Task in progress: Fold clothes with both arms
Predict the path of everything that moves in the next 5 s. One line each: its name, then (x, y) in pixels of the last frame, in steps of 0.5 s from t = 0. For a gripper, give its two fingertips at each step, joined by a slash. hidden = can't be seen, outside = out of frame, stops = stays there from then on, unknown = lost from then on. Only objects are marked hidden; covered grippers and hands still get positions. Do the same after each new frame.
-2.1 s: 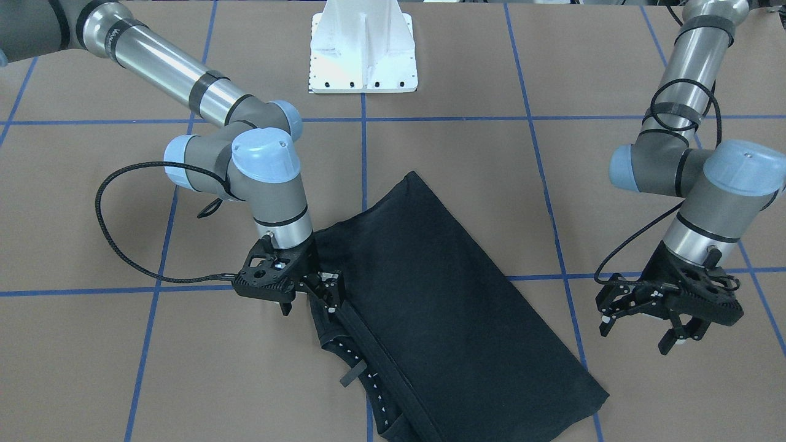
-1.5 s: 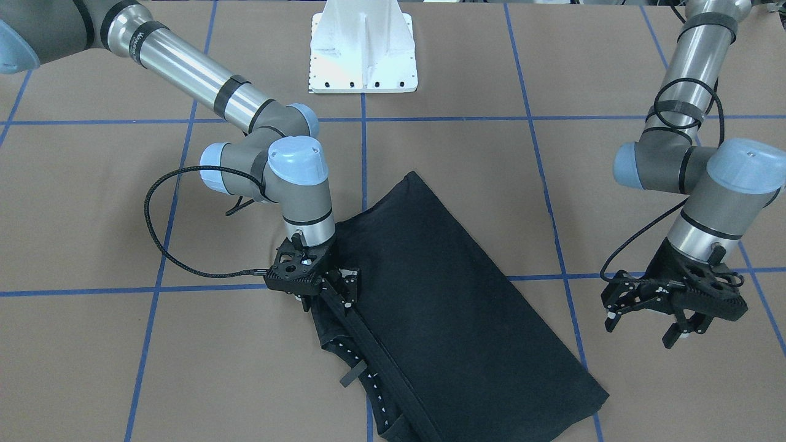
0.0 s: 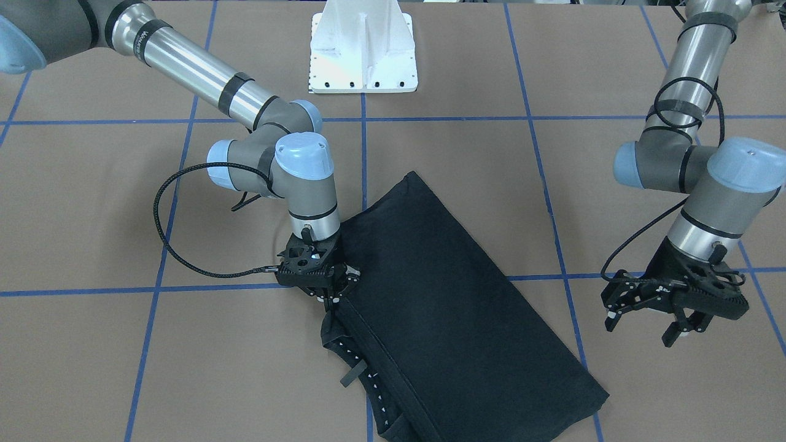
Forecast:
black garment: (450, 323) (428, 304) (407, 285) (398, 277) (393, 271) stops
robot's left gripper: (662, 343)/(609, 328) (659, 341)/(606, 327) (646, 338)/(594, 323) (640, 337)/(589, 322) (628, 333)/(578, 318) (621, 331)/(572, 315) (620, 330)/(571, 315) stops
robot's right gripper: (332, 310)/(330, 310) (324, 272)/(322, 272) (324, 212)/(323, 212) (317, 190)/(316, 190) (327, 193)/(297, 195) (340, 211)/(297, 209) (334, 206)/(292, 203) (337, 199)/(297, 197) (329, 196)/(294, 195) (300, 205)/(269, 205) (267, 206)/(232, 207)

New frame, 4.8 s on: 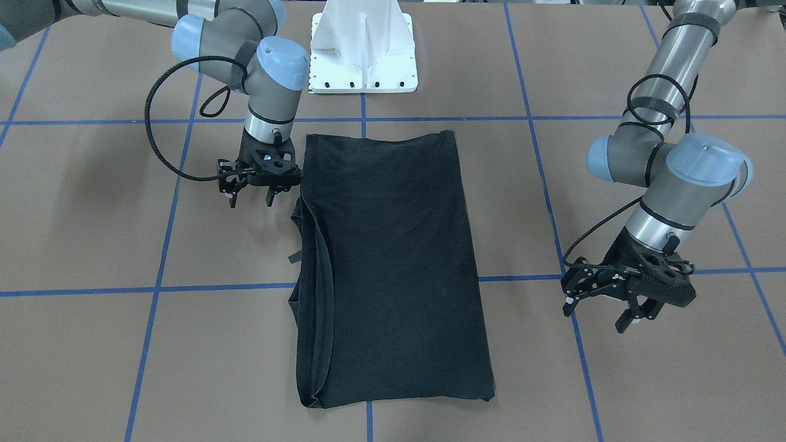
robot's left gripper: (615, 329)/(566, 313) (615, 328)/(566, 313) (609, 327)/(561, 311) (606, 325)/(558, 309) (606, 325)/(558, 309) (600, 322)/(552, 307) (543, 282)/(501, 267) (509, 207)/(472, 191) (488, 167)/(452, 155) (477, 151)/(441, 141) (466, 149)/(442, 143)
robot's right gripper: (269, 205)/(236, 206) (295, 216)/(251, 217) (330, 253)/(286, 253) (322, 261)/(278, 261) (293, 274)/(246, 275) (269, 271)/(219, 272) (276, 233)/(224, 237) (283, 196)/(234, 199) (281, 185)/(232, 188) stops

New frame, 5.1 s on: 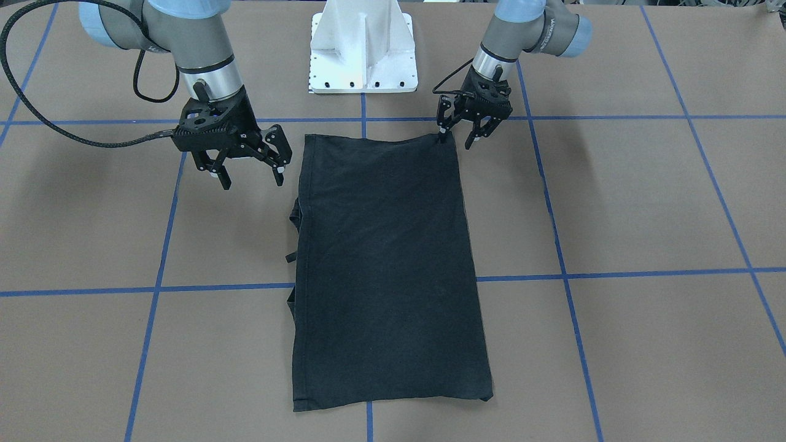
robot's left gripper: (465, 148)/(442, 142) (458, 145)/(435, 139) (456, 146)/(435, 140) (456, 147)/(437, 142) (446, 144)/(443, 144) (443, 142)/(442, 142) stops
robot's right gripper: (280, 185)/(231, 188) (280, 184)/(232, 188) (280, 184)/(232, 188) (281, 184)/(233, 188) (281, 183)/(233, 187) (294, 176)/(248, 178) (326, 153)/(287, 150) (343, 156)/(306, 151) (344, 162)/(309, 156) (342, 167)/(313, 161) (343, 170)/(315, 164)

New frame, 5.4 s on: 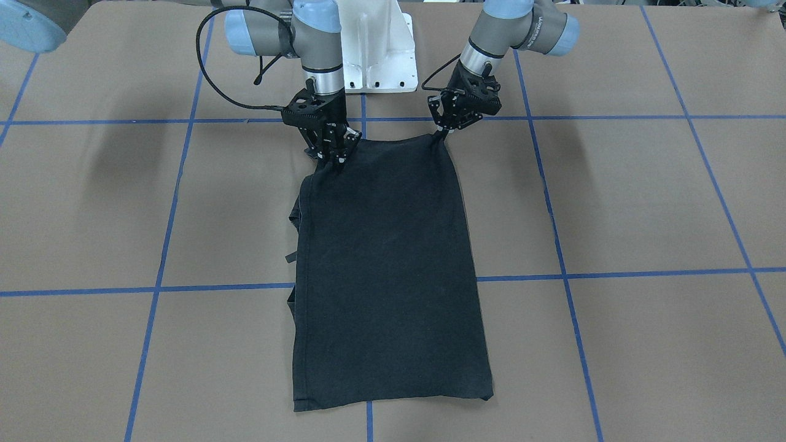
black garment: (388, 274) (390, 273) (391, 269) (381, 235) (370, 201) (366, 196) (366, 213) (367, 233) (367, 245) (366, 249) (366, 253)
robot's left gripper: (439, 140)/(438, 140) (438, 139)/(438, 139) (432, 124)/(432, 124) (427, 101)/(427, 100) (426, 73)/(425, 73) (435, 87)/(435, 87) (435, 136)/(435, 135) (446, 195)/(446, 195) (453, 229)/(453, 229) (456, 244)/(455, 244) (453, 262)/(453, 262)
robot's right gripper: (342, 171)/(326, 168) (335, 174)/(333, 173) (333, 177)/(331, 176) (330, 133)/(328, 133) (329, 76)/(327, 76) (320, 104)/(318, 104) (321, 137)/(319, 137) (315, 177)/(312, 176) (322, 234)/(320, 234) (324, 262)/(322, 261) (326, 276)/(324, 275)

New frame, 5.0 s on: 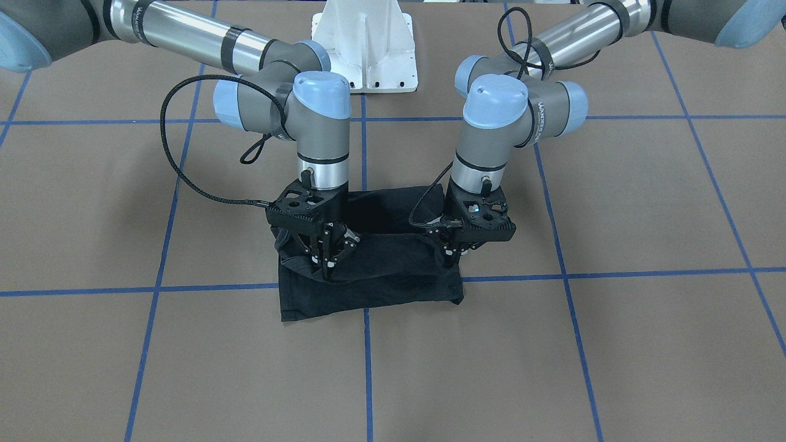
black garment: (366, 253) (364, 257) (364, 259) (364, 259) (364, 259) (364, 259) (361, 264) (360, 272) stops
robot's left gripper: (453, 262)/(453, 262) (455, 270)/(454, 270) (479, 277)/(455, 274) (548, 279)/(497, 265) (557, 279)/(507, 264) (558, 279)/(508, 263) (558, 277)/(508, 261) (559, 271)/(509, 255) (535, 260)/(486, 249) (467, 236)/(436, 230) (423, 227)/(423, 227)
robot's right gripper: (327, 275)/(324, 274) (318, 286)/(316, 286) (338, 296)/(309, 287) (363, 277)/(316, 267) (368, 242)/(344, 238) (353, 246)/(353, 246) (326, 303)/(326, 303) (318, 363)/(318, 363) (318, 361)/(308, 358) (276, 326)/(226, 321) (250, 321)/(194, 319)

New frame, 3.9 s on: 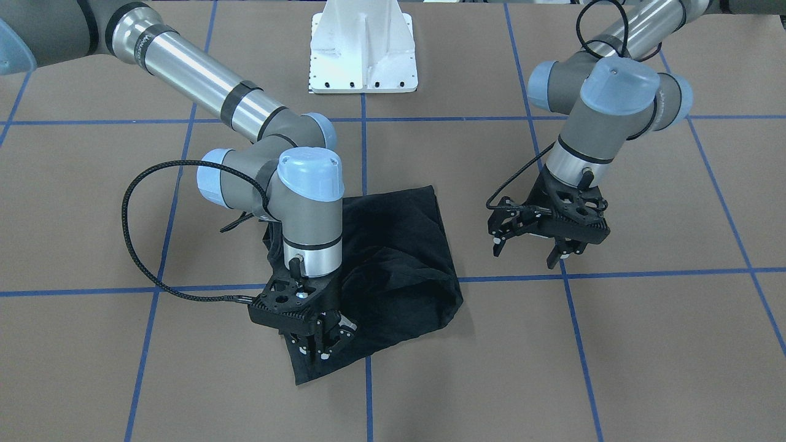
robot's left gripper: (547, 265)/(498, 253) (485, 242)/(446, 235) (430, 225)/(425, 224) (416, 244)/(416, 244) (424, 293)/(424, 293) (484, 354)/(484, 354) (513, 339)/(501, 337) (605, 298)/(551, 283) (766, 270)/(703, 248) outside outside
robot's right gripper: (318, 368)/(315, 367) (288, 332)/(247, 327) (257, 321)/(202, 318) (231, 320)/(175, 320) (225, 320)/(168, 320) (224, 320)/(168, 320) (194, 309)/(137, 311) (89, 280)/(29, 286) outside outside outside

